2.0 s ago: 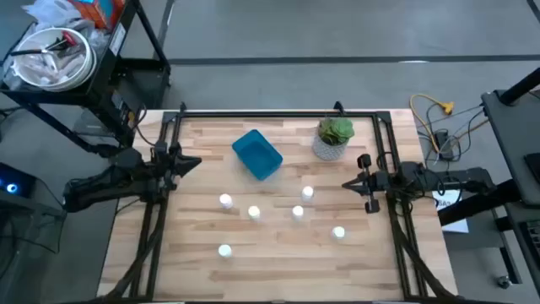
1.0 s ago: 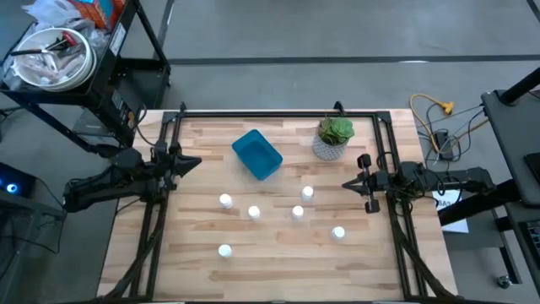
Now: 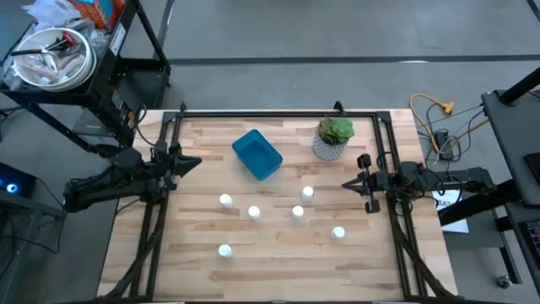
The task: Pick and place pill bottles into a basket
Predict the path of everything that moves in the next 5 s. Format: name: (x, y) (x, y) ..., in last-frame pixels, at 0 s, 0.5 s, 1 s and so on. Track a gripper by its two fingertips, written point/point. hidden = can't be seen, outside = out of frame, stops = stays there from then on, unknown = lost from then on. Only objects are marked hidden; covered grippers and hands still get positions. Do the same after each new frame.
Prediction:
robot's right gripper: (342, 186)/(342, 186) (350, 172)/(350, 172) (342, 167)/(342, 167) (311, 183)/(314, 181) (304, 192)/(313, 187) (305, 193)/(313, 187) (302, 191)/(310, 185) (307, 191)/(316, 185) (301, 193)/(315, 183) (301, 198)/(314, 188) (304, 197)/(312, 190)

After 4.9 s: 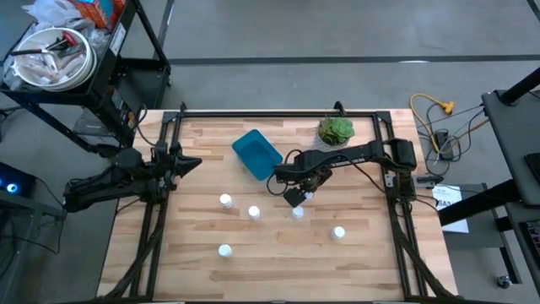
white pill bottle: (307, 193) (308, 193) (305, 187) hidden hidden hidden (273, 155) stops
robot's right gripper: (303, 198)/(312, 190) (304, 196)/(311, 191) (297, 186)/(303, 181) (273, 164)/(279, 160) (263, 155)/(269, 150) (266, 155)/(272, 150) (266, 161)/(272, 156) stops

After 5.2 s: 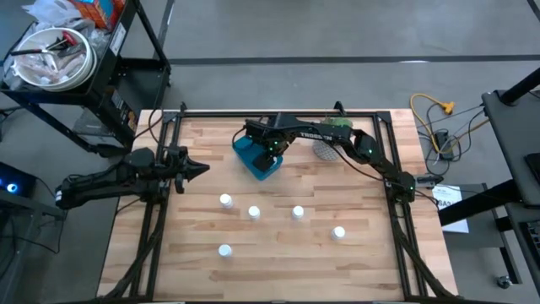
robot's left gripper: (213, 169)/(213, 169) (213, 169)/(213, 169) (214, 170)/(214, 170) (214, 169)/(214, 169) (214, 170)/(214, 170) (216, 171)/(216, 171) (217, 173)/(217, 174) (218, 179)/(218, 185) (216, 189)/(216, 198) (220, 190)/(220, 201) (230, 185)/(231, 196)
robot's right gripper: (269, 163)/(276, 156) (268, 159)/(275, 152) (264, 133)/(271, 127) (273, 99)/(278, 94) (289, 102)/(289, 102) (291, 138)/(291, 138) (301, 162)/(301, 162) (314, 176)/(314, 176) (321, 177)/(321, 177) stops

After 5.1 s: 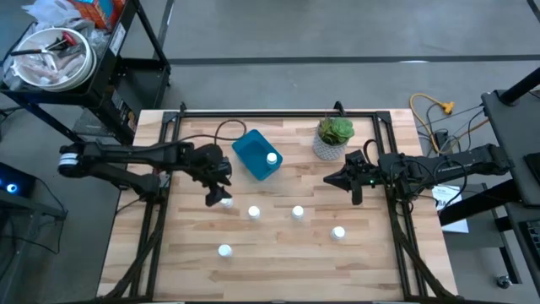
white pill bottle: (226, 201) (226, 201) (226, 201) (226, 201) (226, 201) (227, 201) (226, 197) (229, 187) (232, 178) (242, 161) (250, 147)
robot's left gripper: (231, 186)/(231, 197) (224, 190)/(222, 202) (225, 191)/(222, 203) (227, 194)/(225, 206) (227, 194)/(225, 206) (227, 195)/(226, 203) (227, 193)/(226, 200) (229, 181)/(228, 189) (231, 171)/(230, 180) (239, 155)/(239, 164) (249, 140)/(249, 148)

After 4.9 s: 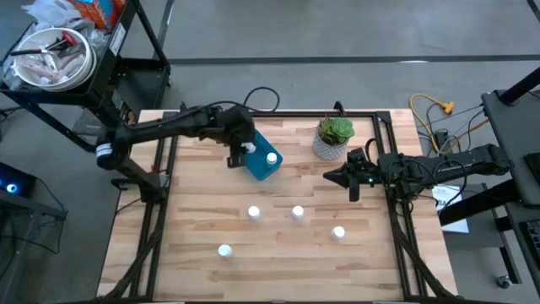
white pill bottle: (248, 147) (256, 147) (259, 146) (260, 147) (260, 150) stops
robot's left gripper: (247, 140)/(247, 149) (258, 139)/(258, 147) (259, 140)/(259, 148) (261, 141)/(261, 148) (260, 143)/(260, 150) (261, 144)/(261, 152) (260, 144)/(260, 153) (259, 138)/(259, 147) (246, 132)/(247, 142) (237, 164)/(237, 174) (229, 201)/(231, 210)

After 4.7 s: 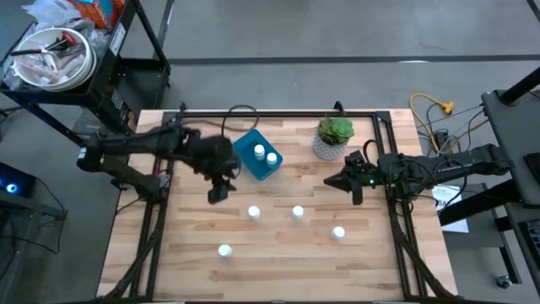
white pill bottle: (254, 213) (254, 213) (254, 213) (254, 213) (254, 213) (254, 213) (254, 213) (254, 213) (255, 212) (256, 211) (252, 196)
robot's left gripper: (235, 179)/(236, 189) (230, 215)/(233, 224) (240, 207)/(241, 217) (252, 197)/(252, 210) (252, 198)/(251, 212) (255, 202)/(254, 216) (256, 205)/(255, 219) (256, 206)/(254, 218) (255, 208)/(254, 216) (257, 208)/(256, 216) (249, 188)/(251, 197)

